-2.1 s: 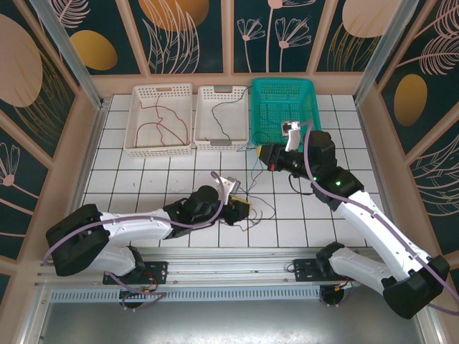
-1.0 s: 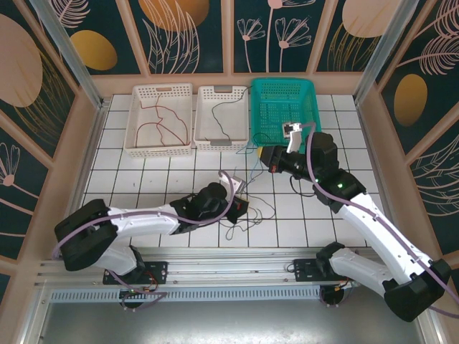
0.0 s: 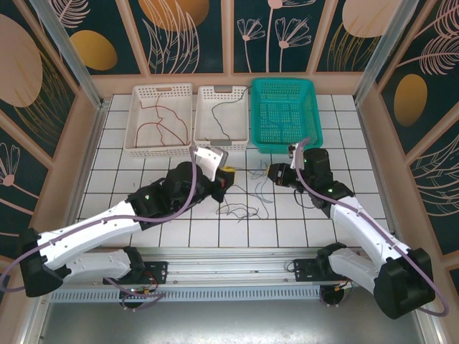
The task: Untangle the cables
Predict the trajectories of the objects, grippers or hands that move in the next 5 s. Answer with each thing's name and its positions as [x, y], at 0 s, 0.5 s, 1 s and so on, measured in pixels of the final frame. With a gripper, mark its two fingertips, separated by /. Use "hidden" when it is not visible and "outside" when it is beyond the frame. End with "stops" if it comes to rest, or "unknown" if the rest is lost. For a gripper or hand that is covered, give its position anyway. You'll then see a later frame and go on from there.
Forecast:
black cable: [246, 190] [251, 161] [242, 141] [227, 110] [219, 119] [221, 125] [221, 125] [221, 124] [220, 123] stops
black cable: [242, 209] [246, 198] [249, 193] [250, 193] [252, 193] [252, 193] [252, 193] [252, 192] [249, 176] [240, 138] [231, 101]
blue cable: [261, 183] [265, 189] [269, 192] [272, 192] [273, 192] [273, 192] [273, 192] [273, 191] [275, 190] [276, 187] [277, 185]
robot's left gripper: [234, 170]/[234, 170] [247, 131]/[247, 131] [246, 104]/[246, 104] [215, 69]/[215, 69] [224, 76]/[224, 76] [226, 95]/[226, 95] [222, 105]/[234, 105] [214, 87]/[237, 88] [196, 91]/[222, 89] [160, 109]/[188, 105] [137, 125]/[166, 119]
robot's right gripper: [268, 170]/[270, 170] [267, 180]/[274, 181] [258, 187]/[265, 188] [267, 197]/[278, 199] [272, 199]/[282, 202] [274, 199]/[282, 201] [276, 197]/[279, 198] [276, 195]/[276, 195] [270, 164]/[270, 164] [259, 120]/[259, 120] [240, 67]/[240, 67]

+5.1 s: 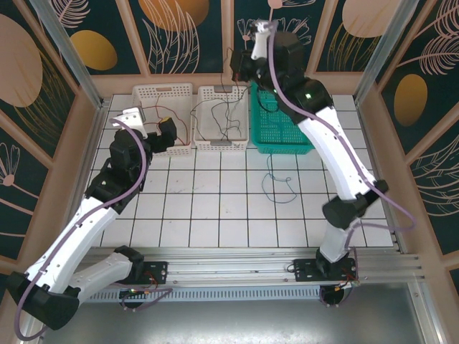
black cable: [229, 93] [222, 105] [221, 122] [220, 125] stops
robot's left gripper: [136, 125]/[166, 119] [136, 126]/[166, 120] [139, 126]/[169, 121] [141, 126]/[170, 121] [141, 126]/[171, 121] [141, 126]/[171, 121] [141, 126]/[171, 122] [142, 126]/[172, 122] [146, 126]/[175, 123] [151, 128]/[180, 125] [152, 128]/[181, 126]
robot's right gripper: [234, 55]/[234, 55] [231, 65]/[231, 65] [219, 115]/[223, 115] [202, 127]/[208, 126] [202, 128]/[208, 127] [201, 136]/[205, 135] [214, 137]/[214, 137] [212, 124]/[221, 123] [242, 127]/[254, 126] [272, 177]/[285, 176] [275, 181]/[286, 181]

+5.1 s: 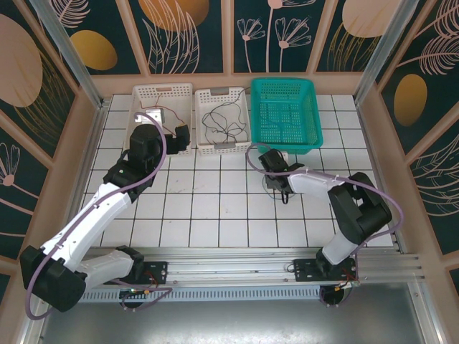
blue cable: [278, 184] [278, 182] [276, 182] [269, 172] [260, 157] [263, 124] [280, 97] [285, 115] [284, 123] stops
robot's left gripper: [152, 128]/[181, 126] [153, 128]/[181, 127] [153, 128]/[181, 127] [153, 129]/[181, 127] [153, 129]/[181, 127] [153, 129]/[181, 127] [154, 129]/[182, 128] [155, 130]/[183, 128] [156, 130]/[185, 129] [152, 139]/[180, 136] [140, 156]/[167, 153]
robot's right gripper: [275, 179]/[286, 179] [267, 177]/[278, 177] [256, 185]/[267, 184] [262, 183]/[264, 183] [259, 156]/[259, 156] [261, 76]/[261, 76] [301, 20]/[301, 20] [285, 90]/[289, 91] [283, 68]/[309, 75] [300, 122]/[325, 130] [325, 146]/[347, 158]

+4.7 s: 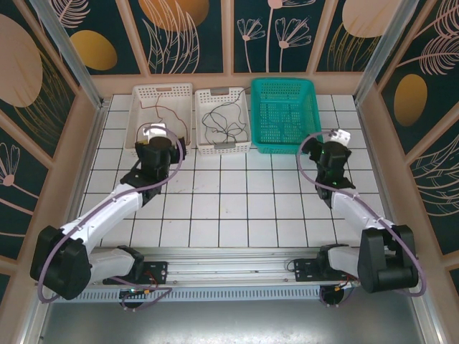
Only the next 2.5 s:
robot's left gripper: [148, 141]/[176, 139] [132, 155]/[158, 150] [122, 159]/[147, 153] [120, 154]/[146, 150] [120, 159]/[145, 153] [120, 159]/[145, 153]
robot's right gripper: [314, 136]/[338, 146] [327, 144]/[350, 155] [316, 153]/[340, 161] stops

